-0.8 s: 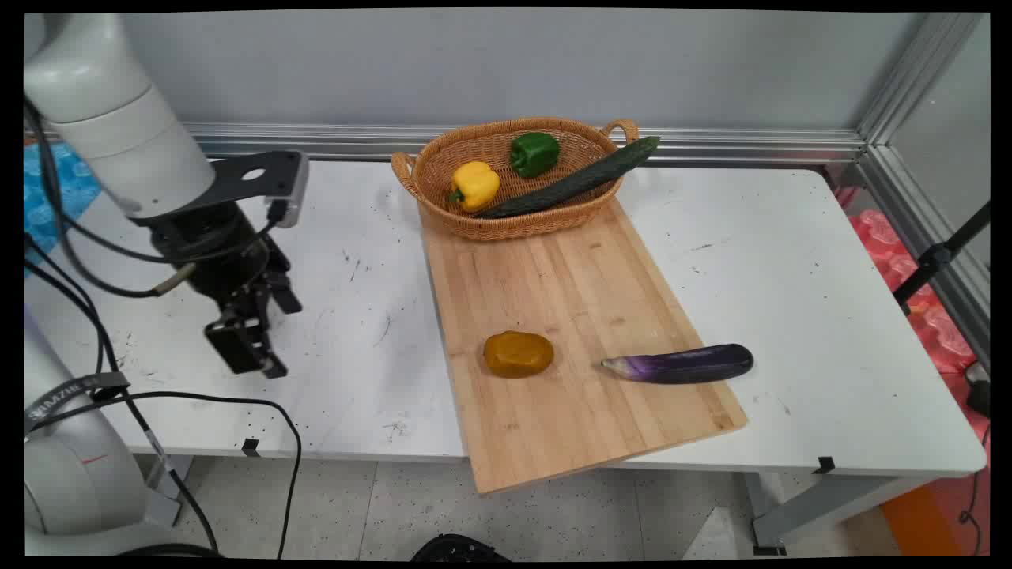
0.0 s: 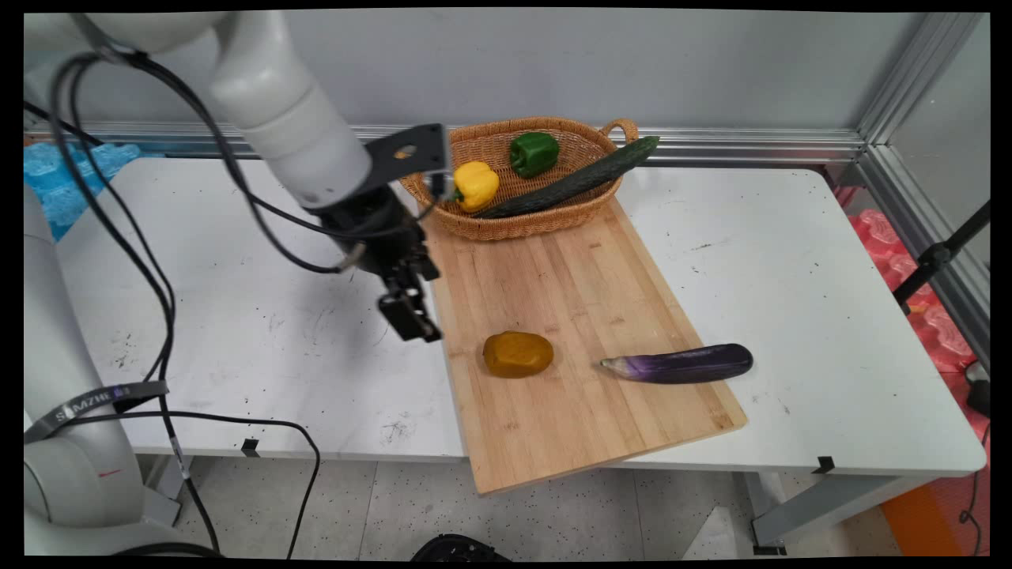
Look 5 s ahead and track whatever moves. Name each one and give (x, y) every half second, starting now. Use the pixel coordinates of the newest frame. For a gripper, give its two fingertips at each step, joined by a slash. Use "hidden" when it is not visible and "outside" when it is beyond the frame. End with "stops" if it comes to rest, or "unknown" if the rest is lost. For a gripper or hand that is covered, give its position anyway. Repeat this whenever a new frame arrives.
brown potato: (519, 354) (519, 354) (519, 354) (519, 354) (522, 348) (526, 341) (530, 333) (540, 256) (546, 187) (541, 147) (542, 137)
black robot gripper: (433, 337)/(433, 275) (482, 352)/(480, 288) (501, 362)/(500, 299) (513, 372)/(512, 312) (521, 368)/(519, 314) (529, 360)/(526, 312) (536, 352)/(533, 311) (546, 273)/(542, 236) (552, 202)/(547, 168) (549, 158)/(543, 127) (550, 149)/(545, 120)

